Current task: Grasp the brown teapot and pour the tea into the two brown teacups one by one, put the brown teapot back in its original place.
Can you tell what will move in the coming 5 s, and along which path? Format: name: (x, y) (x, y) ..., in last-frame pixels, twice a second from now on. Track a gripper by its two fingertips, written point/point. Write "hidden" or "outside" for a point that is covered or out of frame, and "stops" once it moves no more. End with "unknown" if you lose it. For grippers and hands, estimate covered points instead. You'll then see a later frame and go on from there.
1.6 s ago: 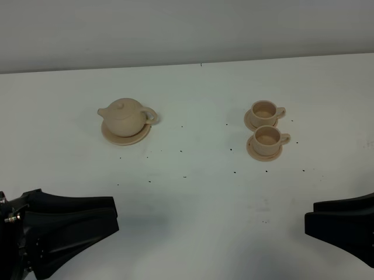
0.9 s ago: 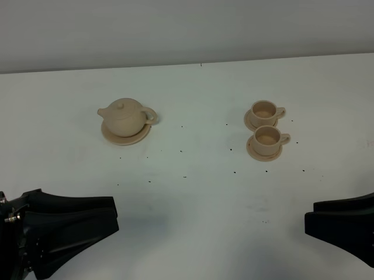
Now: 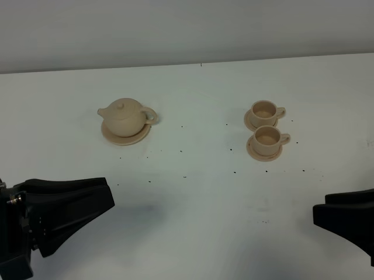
left gripper: (112, 197)/(107, 185) (111, 197)/(105, 187) (110, 198)/(103, 188) (100, 176)/(92, 169) (82, 132)/(76, 128) (60, 84)/(58, 81) (27, 118)/(27, 113) outside outside outside outside

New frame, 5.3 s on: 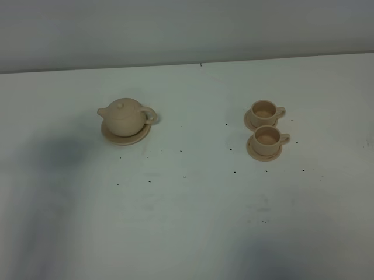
left gripper: outside outside (158, 111)/(150, 107) (161, 104)/(150, 103) (166, 96)/(154, 96) (157, 96)/(145, 97) (151, 92)/(140, 94) (156, 105)/(145, 107) (158, 106)/(147, 108) (160, 107)/(149, 108) (163, 110)/(151, 112)

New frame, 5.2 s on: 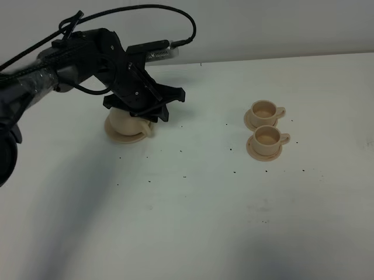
left gripper: (165, 120)/(154, 121) (160, 127)/(150, 128) (151, 134)/(140, 133) (144, 126)/(133, 126) (148, 126)/(137, 125) (144, 127)/(133, 126) (144, 138)/(133, 136) (132, 141)/(121, 139) (122, 144)/(110, 140) (114, 142)/(103, 137) (104, 132)/(93, 127)

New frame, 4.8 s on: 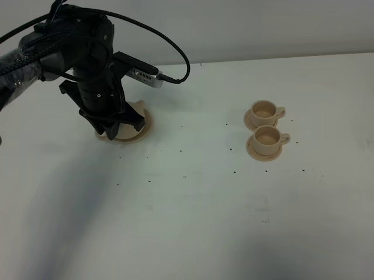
left gripper: (112, 139)/(100, 134) (96, 124)/(85, 120) (91, 123)/(80, 119) (92, 130)/(80, 122) (94, 137)/(81, 127) (98, 140)/(85, 128) (105, 135)/(92, 124) (107, 135)/(94, 124) (105, 137)/(92, 126) stops

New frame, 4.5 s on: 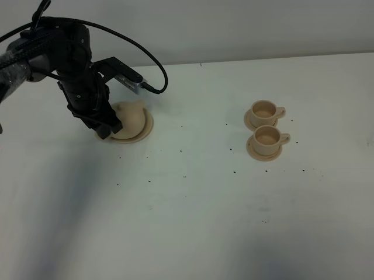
brown teapot: (124, 120) (124, 120) (124, 120) (124, 120) (125, 120) (126, 119) (127, 113) (132, 102) (156, 91) (203, 79) (221, 80)
left gripper: (103, 138)/(90, 127) (105, 137)/(92, 127) (107, 136)/(95, 127) (108, 134)/(97, 127) (109, 134)/(99, 128) (108, 132)/(100, 127) (109, 126)/(103, 122) (115, 116)/(109, 112) (137, 107)/(132, 103) (180, 97)/(175, 93) (197, 98)/(193, 94)

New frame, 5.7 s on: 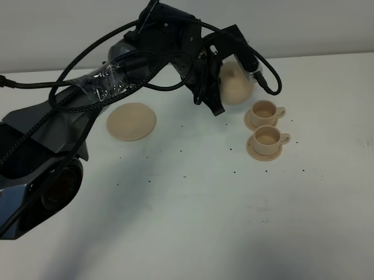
brown teapot: (233, 83) (234, 79) (232, 82) (231, 92) (231, 94) (231, 95) (229, 96) (230, 92) (231, 90) (230, 89) (231, 85)
left gripper: (208, 95)/(205, 91) (209, 88)/(206, 84) (207, 89)/(205, 84) (206, 97)/(205, 92) (206, 97)/(205, 92) (206, 97)/(205, 92) (204, 97)/(203, 92) (205, 95)/(204, 90) (206, 93)/(206, 88) (205, 91)/(205, 87) (206, 88)/(206, 83)

